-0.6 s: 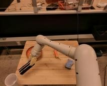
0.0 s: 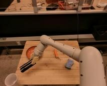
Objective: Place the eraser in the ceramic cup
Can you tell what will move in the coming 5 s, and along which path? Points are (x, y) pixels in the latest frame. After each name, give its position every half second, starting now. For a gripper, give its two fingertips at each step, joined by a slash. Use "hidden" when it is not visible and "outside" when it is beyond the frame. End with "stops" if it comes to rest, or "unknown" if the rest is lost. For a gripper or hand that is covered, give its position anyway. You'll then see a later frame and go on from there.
black and white striped eraser: (28, 65) (27, 66) (25, 67) (24, 68) (23, 69) (21, 69) (20, 70) (19, 71) (18, 72) (16, 73) (14, 74)
robot's right gripper: (31, 64)/(31, 63) (34, 62)/(34, 61) (31, 63)/(30, 62) (28, 65)/(27, 64) (24, 68)/(23, 67) (23, 70)/(22, 69) (23, 71)/(22, 70) (22, 71)/(22, 70) (23, 70)/(22, 69) (22, 70)/(22, 69) (15, 72)/(14, 72)

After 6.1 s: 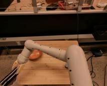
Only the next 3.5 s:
robot's right gripper: (14, 74)/(14, 73) (14, 74)/(14, 73) (14, 74)/(14, 74) (15, 73)/(15, 73) (15, 73)/(14, 72) (15, 76)/(10, 72) (17, 77)/(6, 70) (18, 77)/(7, 70)

